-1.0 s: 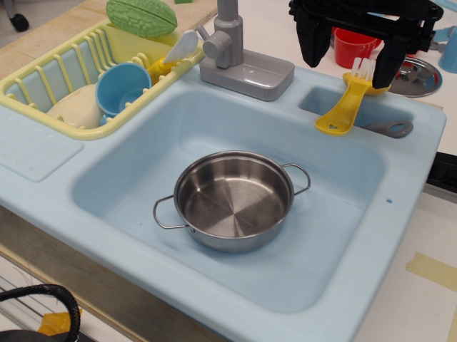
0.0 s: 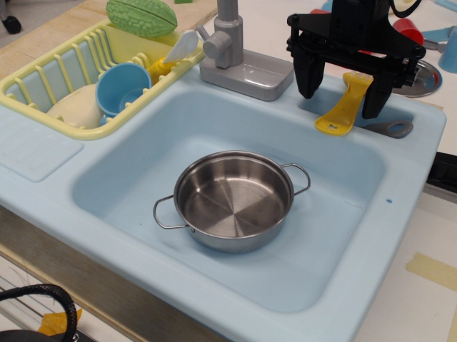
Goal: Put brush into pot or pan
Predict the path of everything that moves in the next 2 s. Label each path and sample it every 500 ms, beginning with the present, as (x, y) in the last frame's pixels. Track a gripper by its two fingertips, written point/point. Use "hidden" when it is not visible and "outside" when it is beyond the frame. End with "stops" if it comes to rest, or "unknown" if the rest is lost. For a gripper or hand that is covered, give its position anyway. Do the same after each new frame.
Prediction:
yellow dish brush: (353, 98) (342, 94) (333, 93) (306, 112) (252, 153)
black robot gripper: (307, 98)/(368, 118) (314, 109)/(353, 122) (311, 111)/(346, 122) (280, 136)/(321, 145) (228, 183)/(271, 187)

